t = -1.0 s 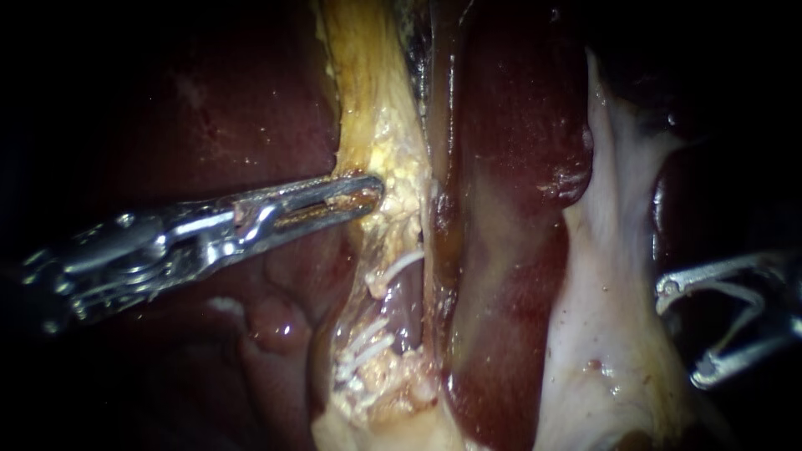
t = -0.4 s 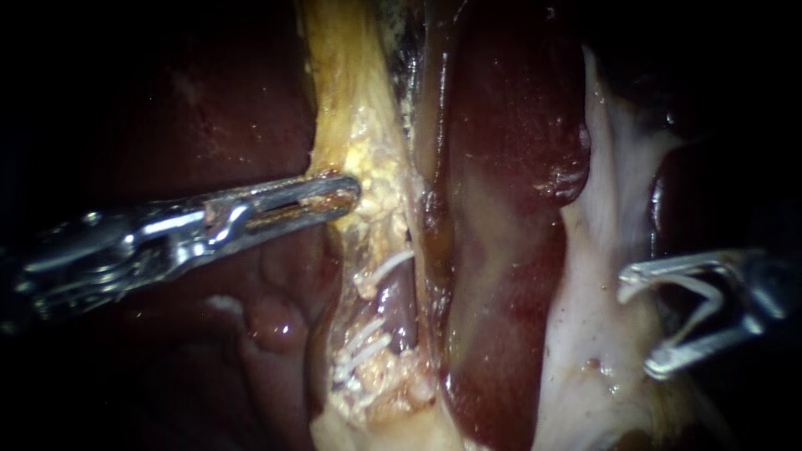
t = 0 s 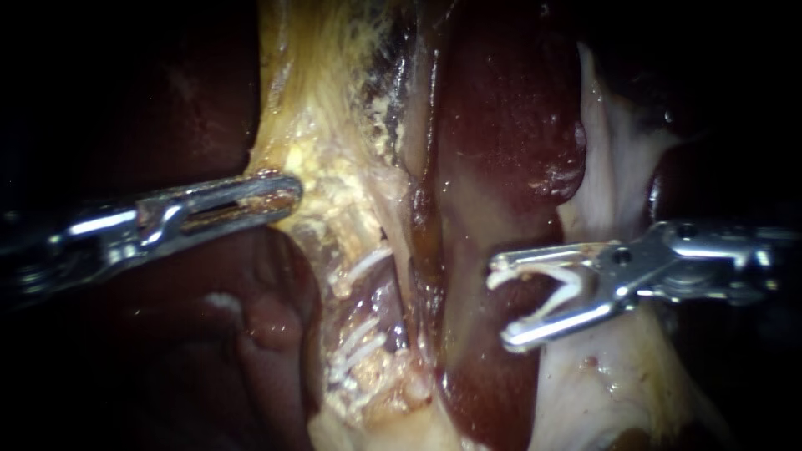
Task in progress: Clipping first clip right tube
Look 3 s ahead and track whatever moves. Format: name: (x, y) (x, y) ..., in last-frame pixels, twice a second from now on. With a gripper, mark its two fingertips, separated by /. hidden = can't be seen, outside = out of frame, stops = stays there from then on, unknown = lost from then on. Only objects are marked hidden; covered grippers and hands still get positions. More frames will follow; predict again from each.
white surgical clip: (540, 293) (466, 298) (436, 314) (433, 337) (425, 359) (401, 378) (385, 373)
yellowish gallbladder tissue: (328, 119) (315, 119) stops
left gripper: (299, 189)/(297, 199) (267, 177)/(264, 188) (262, 179)/(259, 190) stops
right gripper: (490, 264)/(506, 342) (427, 273)/(434, 338) (397, 288)/(403, 351) (387, 317)/(407, 380) (376, 346)/(406, 409) (355, 370)/(384, 428) (338, 372)/(363, 420)

